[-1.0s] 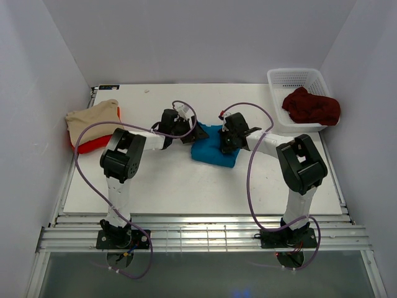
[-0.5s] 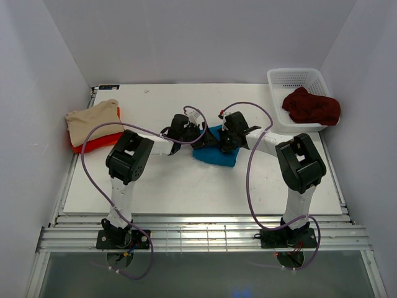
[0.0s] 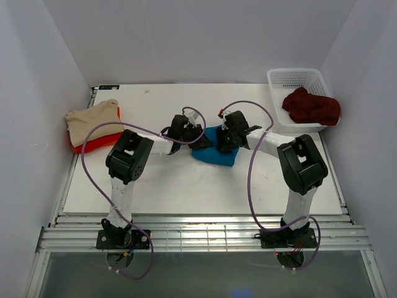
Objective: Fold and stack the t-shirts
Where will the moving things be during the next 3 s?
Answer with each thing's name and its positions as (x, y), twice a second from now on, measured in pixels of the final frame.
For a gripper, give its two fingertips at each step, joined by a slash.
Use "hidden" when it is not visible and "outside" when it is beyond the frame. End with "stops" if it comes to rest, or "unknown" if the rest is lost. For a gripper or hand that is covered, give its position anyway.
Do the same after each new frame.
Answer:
blue t-shirt: (215, 147) (179, 130) (145, 118) (110, 106) (103, 113) (100, 117) (99, 117)
robot's left gripper: (210, 145)/(211, 145) (173, 127)/(175, 127) (140, 109)/(142, 109) (102, 101)/(104, 100) (92, 112)/(94, 112) (70, 128)/(88, 121) (78, 84)/(98, 74)
robot's right gripper: (217, 149)/(223, 148) (221, 140)/(236, 135) (224, 150)/(239, 145) (224, 152)/(239, 148) (223, 154)/(238, 149) (222, 155)/(238, 150) (222, 142)/(238, 137)

